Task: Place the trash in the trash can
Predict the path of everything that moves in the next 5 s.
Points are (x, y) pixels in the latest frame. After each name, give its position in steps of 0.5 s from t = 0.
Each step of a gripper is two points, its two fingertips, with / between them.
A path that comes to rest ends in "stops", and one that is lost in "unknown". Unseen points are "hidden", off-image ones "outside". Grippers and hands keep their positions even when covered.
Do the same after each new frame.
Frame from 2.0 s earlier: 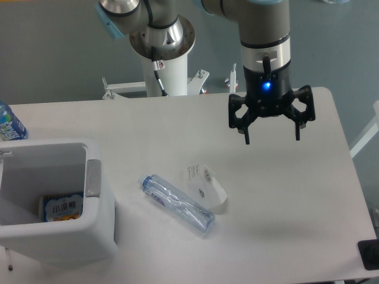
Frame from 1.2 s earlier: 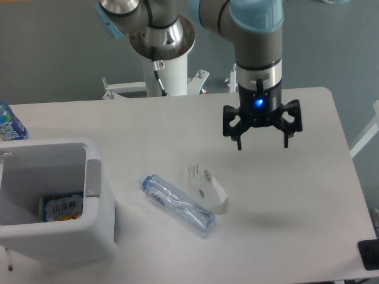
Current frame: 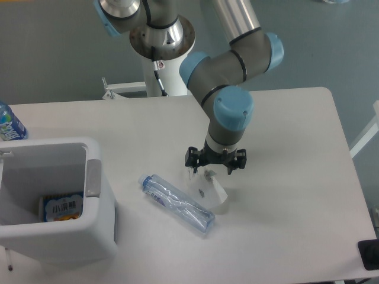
white plastic wrapper: (207, 187) (209, 189) (214, 189) (225, 187) (219, 186) (151, 189) (83, 191) (49, 194) (57, 199) (65, 203) (66, 204)
gripper: (228, 171)/(196, 170) (212, 176)/(204, 176) (219, 171)/(219, 171) (242, 168)/(242, 168) (220, 158)/(220, 158) (124, 134)/(124, 134) (48, 158)/(47, 158) (68, 160)/(17, 138) (158, 163)/(112, 157) (211, 175)/(178, 185) (222, 190)/(193, 205)

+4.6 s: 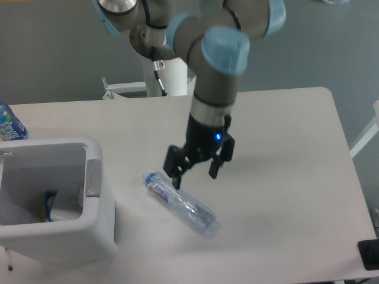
clear plastic bottle: (180, 204) (180, 204) (180, 204) (181, 202) (184, 199) (191, 195) (201, 196) (191, 197) (141, 178) (62, 180) (51, 187)
gripper: (214, 177)/(181, 188) (221, 191)/(193, 206) (214, 206)/(185, 220) (214, 206)/(186, 221) (209, 209)/(191, 220) (208, 210)/(191, 219) (227, 211)/(206, 220) (216, 208)/(186, 210) (157, 185)/(118, 178) (68, 187)/(26, 174) (44, 214)/outside

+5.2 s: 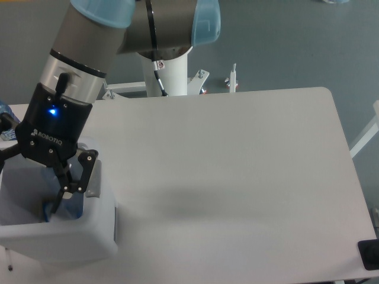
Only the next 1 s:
clear plastic bottle: (65, 188) (70, 188) (75, 187)
gripper: (51, 209)/outside (131, 189)/(69, 175) (252, 162)/(202, 172)

